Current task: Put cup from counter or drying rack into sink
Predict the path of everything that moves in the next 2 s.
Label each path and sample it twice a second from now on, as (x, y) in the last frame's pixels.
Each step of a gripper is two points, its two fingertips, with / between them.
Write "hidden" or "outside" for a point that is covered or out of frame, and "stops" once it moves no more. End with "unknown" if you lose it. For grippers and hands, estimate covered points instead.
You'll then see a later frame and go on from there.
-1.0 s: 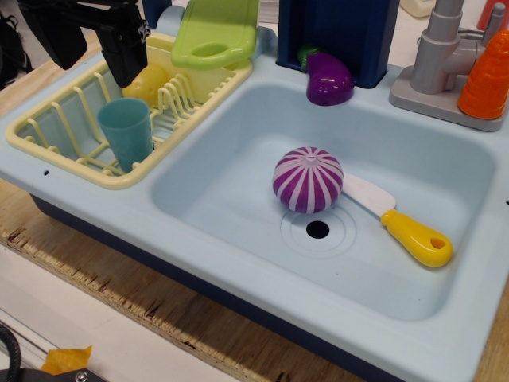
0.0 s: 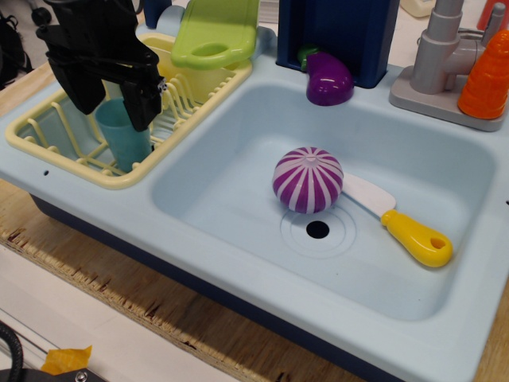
teal plastic cup: (126, 135) (121, 138) (127, 106) (188, 82) (220, 99)
black robot gripper: (87, 111)/(141, 129) (97, 136)/(145, 151) (106, 108)/(156, 124) (163, 86)/(222, 104) (192, 106)/(257, 121)

